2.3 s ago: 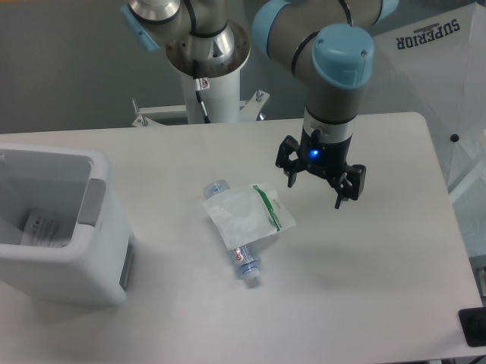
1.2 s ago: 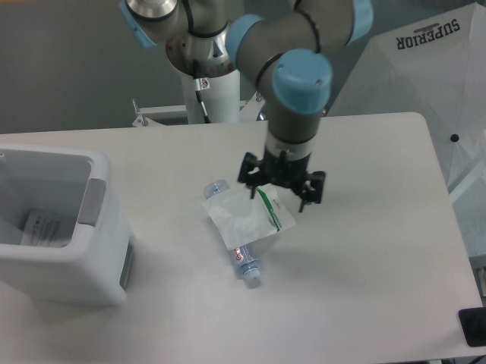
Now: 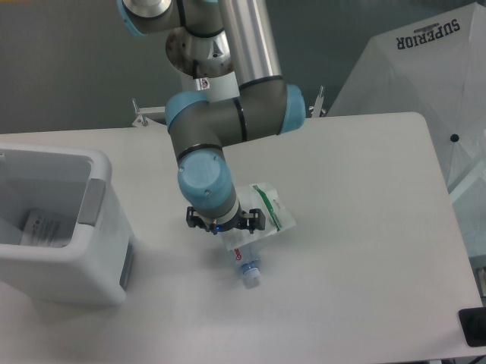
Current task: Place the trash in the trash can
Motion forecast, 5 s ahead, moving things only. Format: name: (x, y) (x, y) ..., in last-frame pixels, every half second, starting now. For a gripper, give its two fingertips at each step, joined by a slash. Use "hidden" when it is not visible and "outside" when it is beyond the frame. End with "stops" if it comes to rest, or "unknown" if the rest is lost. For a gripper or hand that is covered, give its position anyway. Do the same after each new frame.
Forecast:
white plastic wrapper with green stripe: (248, 215) (255, 217) (259, 219) (248, 220) (220, 234) (187, 244) (111, 204) (56, 171) hidden hidden hidden
gripper: (251, 229)/(210, 228) (248, 232)/(215, 231) (236, 232)/(233, 232) (235, 230)/(231, 230) (243, 231)/(239, 232) (196, 213)/(190, 212) (116, 160)/(109, 158) (65, 113)/(57, 109) (32, 146)/(10, 132) (67, 167)/(5, 127) (188, 212)/(130, 187)

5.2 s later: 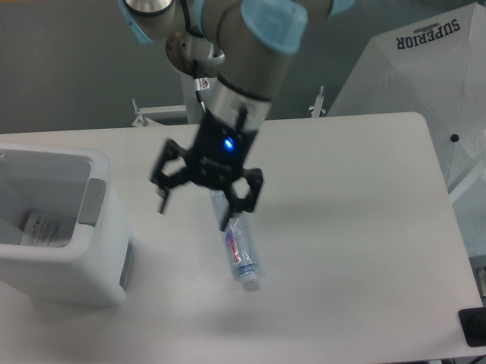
clear plastic water bottle: (235, 234) (235, 234) (235, 234) (235, 234) (235, 234) (235, 234) (235, 234) (233, 237) (224, 245) (194, 245) (137, 208)
gripper: (218, 227)/(162, 210) (263, 244)/(215, 241) (279, 255)/(235, 257) (281, 265)/(238, 269) (273, 274)/(232, 279) (262, 275)/(228, 279) (250, 276)/(239, 277) (250, 272)/(242, 273) (244, 291)/(234, 292) (208, 271)/(195, 269) (150, 217)/(136, 212)

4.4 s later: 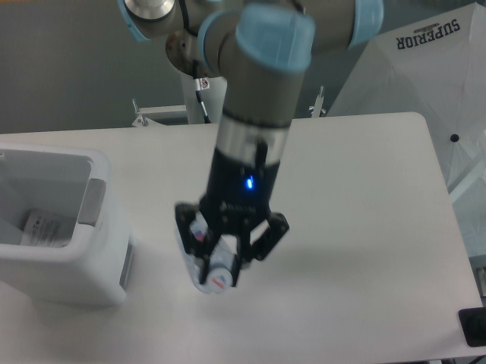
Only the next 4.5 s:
clear plastic water bottle: (205, 253) (157, 216) (65, 179) (39, 191) (23, 205) (34, 222) hidden hidden hidden hidden
gripper: (223, 283)/(211, 282) (165, 226)/(152, 222) (57, 185)/(42, 178) outside outside (18, 228)/outside (37, 228)/outside (183, 244)/(118, 219) (283, 237)/(223, 228) (310, 212)/(265, 200)

